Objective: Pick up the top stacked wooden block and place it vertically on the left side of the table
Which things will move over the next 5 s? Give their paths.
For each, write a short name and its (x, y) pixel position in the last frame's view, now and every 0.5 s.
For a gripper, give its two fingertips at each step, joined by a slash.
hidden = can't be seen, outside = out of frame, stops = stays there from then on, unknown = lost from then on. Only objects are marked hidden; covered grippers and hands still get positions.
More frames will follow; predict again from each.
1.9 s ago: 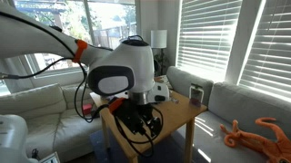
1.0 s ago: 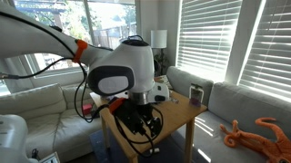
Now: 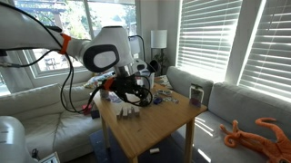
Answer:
gripper: (143, 104)/(127, 101) (140, 100)/(124, 101) (138, 98)/(122, 101) (140, 95)/(124, 99) (147, 97)/(133, 104) (144, 98)/(129, 104) (142, 101)/(128, 106) (144, 102)/(129, 108) (144, 101)/(129, 105) (141, 105)/(133, 107) (140, 104)/(132, 106)

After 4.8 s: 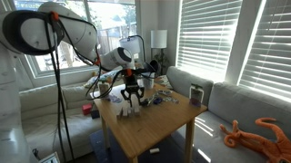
light wooden block: (135, 107) (135, 107) (134, 100) (128, 91) (124, 89) (129, 88) (137, 78) (136, 77) (132, 79) (130, 81) (130, 83)
gripper: (140, 105)/(132, 106) (138, 105)/(133, 106) (138, 101)/(133, 102) (130, 82)/(125, 83) (129, 85)/(123, 85) (132, 84)/(126, 84) (139, 70)/(135, 71) (135, 73)/(132, 72) (133, 75)/(129, 74) (130, 80)/(126, 80) (132, 81)/(128, 81)

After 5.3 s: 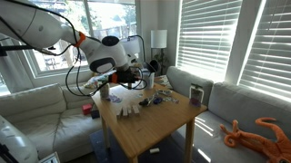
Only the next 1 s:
light wooden block: (130, 85) (130, 89) (130, 91)

